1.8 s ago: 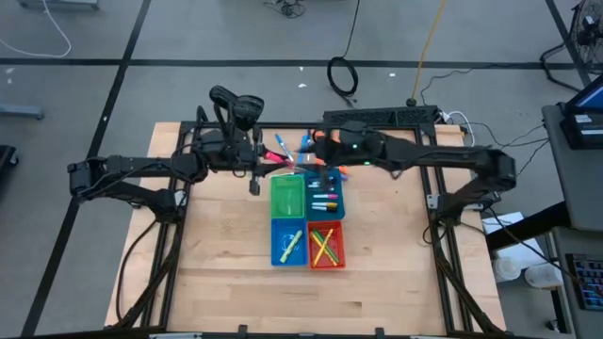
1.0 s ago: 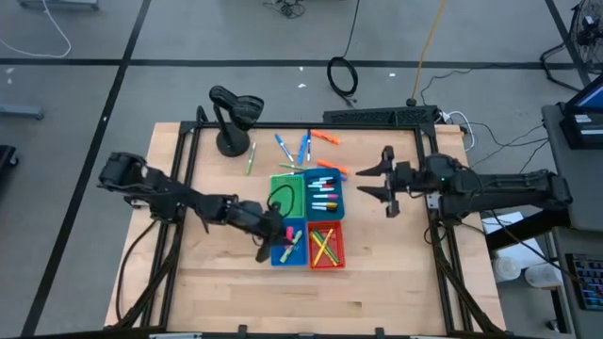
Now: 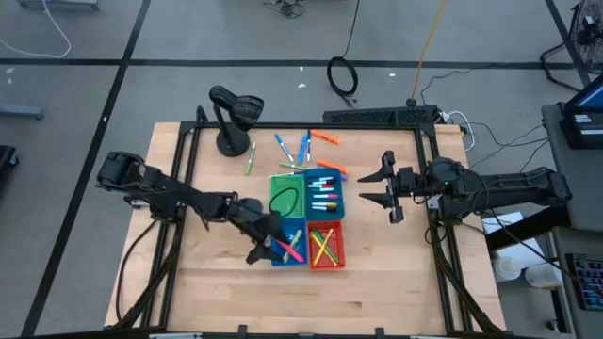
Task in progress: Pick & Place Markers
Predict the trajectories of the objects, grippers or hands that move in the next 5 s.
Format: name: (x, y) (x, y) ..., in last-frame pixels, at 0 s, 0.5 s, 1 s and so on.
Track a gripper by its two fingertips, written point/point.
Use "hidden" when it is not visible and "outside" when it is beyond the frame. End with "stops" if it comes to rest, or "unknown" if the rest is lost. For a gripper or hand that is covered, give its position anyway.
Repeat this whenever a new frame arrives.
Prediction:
purple highlighter: (334, 173) (334, 173) (334, 173) (334, 173) (335, 174) (336, 174) (336, 174) (338, 176) (342, 166) (339, 168) (330, 185)
orange highlighter: (333, 167) (333, 167) (333, 167) (333, 167) (333, 166) (333, 166) (332, 166) (332, 166) (337, 154) (342, 144) (343, 141)
robot's left gripper: (290, 245)/(283, 261) (279, 207)/(272, 231) (278, 171)/(278, 194) (278, 170)/(278, 193) (278, 171)/(278, 193) (278, 172)/(278, 194) (278, 172)/(278, 193) (278, 173)/(278, 194) (278, 173)/(278, 195) (281, 176)/(281, 197) (299, 173)/(300, 195)
robot's right gripper: (360, 193)/(358, 181) (356, 188)/(357, 177) (349, 171)/(352, 163) (340, 183)/(343, 175) (344, 186)/(346, 179) (343, 183)/(344, 178) (339, 183)/(342, 175) (341, 182)/(342, 179) (350, 170)/(351, 168) (333, 172)/(333, 169) (325, 192)/(325, 188)

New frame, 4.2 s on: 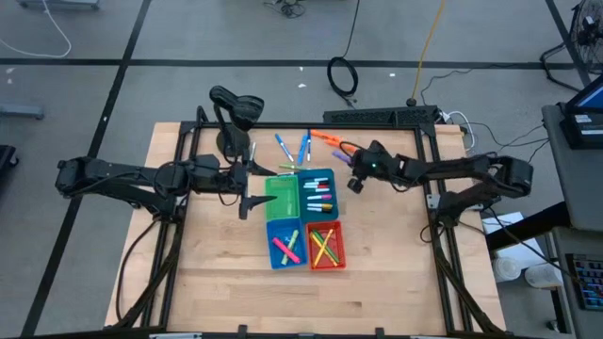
purple highlighter: (344, 158) (335, 175) (326, 191) (323, 192) (320, 195) (298, 218) (280, 238) (278, 245) stops
robot's left gripper: (278, 174)/(277, 196) (291, 173)/(291, 195) (303, 173)/(304, 194) (329, 188)/(327, 208) (330, 194)/(329, 201) (313, 200)/(313, 204) (286, 237)/(286, 240) (283, 237)/(283, 246) (286, 235)/(285, 246) (277, 177)/(279, 189) (283, 159)/(282, 170)
robot's right gripper: (347, 164)/(348, 162) (326, 183)/(326, 180) (326, 196)/(326, 192) (325, 196)/(325, 193) (324, 197)/(324, 193) (324, 196)/(325, 185) (328, 190)/(329, 180) (328, 190)/(329, 180) (328, 189)/(329, 180) (340, 154)/(345, 147) (346, 148)/(349, 141)

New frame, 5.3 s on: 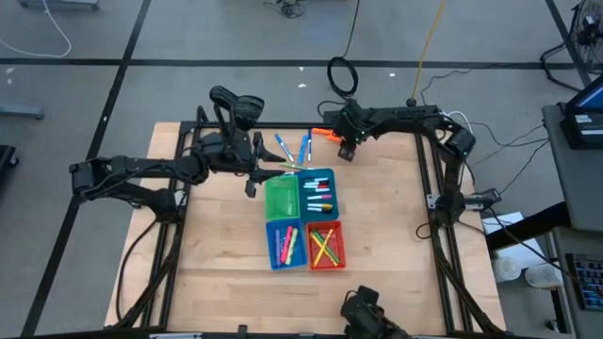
orange highlighter: (343, 140) (344, 143) (346, 144) (328, 164) (324, 183) (323, 186) (322, 186) (323, 188) (316, 202) (295, 229) (284, 249)
robot's left gripper: (286, 161)/(285, 172) (286, 163)/(285, 174) (286, 165)/(285, 175) (287, 170)/(286, 181) (298, 177)/(297, 188) (319, 185)/(318, 196) (334, 191)/(332, 202) (335, 189)/(334, 201) (331, 193)/(331, 198) (294, 244)/(293, 247) (284, 250)/(283, 256)
robot's right gripper: (341, 146)/(344, 139) (353, 158)/(354, 156) (345, 150)/(346, 147) (323, 170)/(324, 168) (322, 188)/(322, 185) (320, 190)/(320, 186) (320, 190)/(320, 186) (320, 189)/(320, 186) (321, 193)/(321, 183) (336, 187)/(337, 173) (337, 185)/(338, 172)

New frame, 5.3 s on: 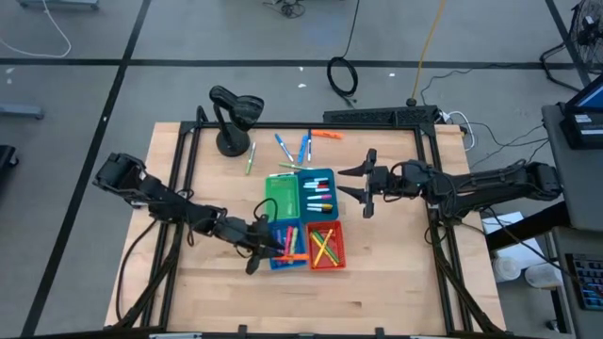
orange highlighter: (292, 257) (292, 257) (292, 257) (289, 256) (285, 248) (283, 241) stops
robot's left gripper: (285, 249)/(284, 255) (285, 262)/(283, 267) (299, 279)/(299, 280) (304, 262)/(304, 263) (306, 260)/(306, 260) (307, 240)/(307, 241) (278, 204)/(278, 205) (259, 183)/(259, 183) (271, 183)/(271, 183) (276, 204)/(276, 204) (270, 199)/(270, 199)

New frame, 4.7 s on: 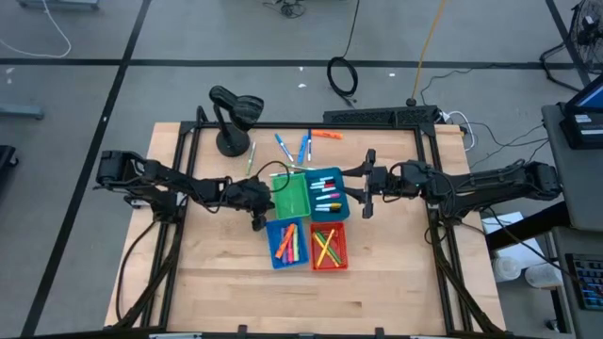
yellow highlighter: (296, 243) (296, 243) (296, 243) (296, 243) (296, 243) (296, 244) (295, 251) stops
red tray with pencils: (329, 246) (329, 246) (329, 246) (329, 248) (331, 254) stops
robot's left gripper: (275, 206)/(276, 206) (269, 191)/(269, 191) (279, 158)/(279, 159) (311, 161)/(311, 161) (315, 179)/(315, 180) (297, 166)/(298, 166) (293, 179)/(293, 179) stops

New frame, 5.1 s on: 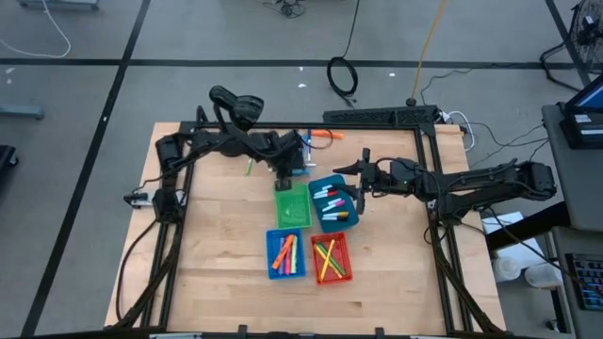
orange highlighter: (284, 252) (284, 252) (284, 252) (284, 252) (284, 252) (284, 252) (284, 252) (284, 252) (286, 260) (289, 266) (290, 266)
light blue highlighter: (297, 172) (305, 153) (298, 171) (301, 184) (303, 192) (304, 194) (306, 193) (303, 220) (293, 244) (285, 264) (289, 262)
robot's left gripper: (290, 170)/(290, 173) (302, 154)/(301, 157) (298, 174)/(297, 178) (301, 192)/(300, 196) (301, 193)/(300, 197) (303, 194)/(299, 203) (304, 196)/(298, 211) (289, 167)/(288, 184) (280, 155)/(283, 170) stops
robot's right gripper: (331, 182)/(333, 171) (331, 183)/(333, 172) (327, 178)/(330, 166) (302, 200)/(302, 182) (292, 201)/(292, 190) (294, 197)/(294, 194) (297, 194)/(297, 191) (298, 229)/(297, 226) (283, 277)/(282, 275) (283, 274)/(281, 270) (285, 275)/(279, 264)

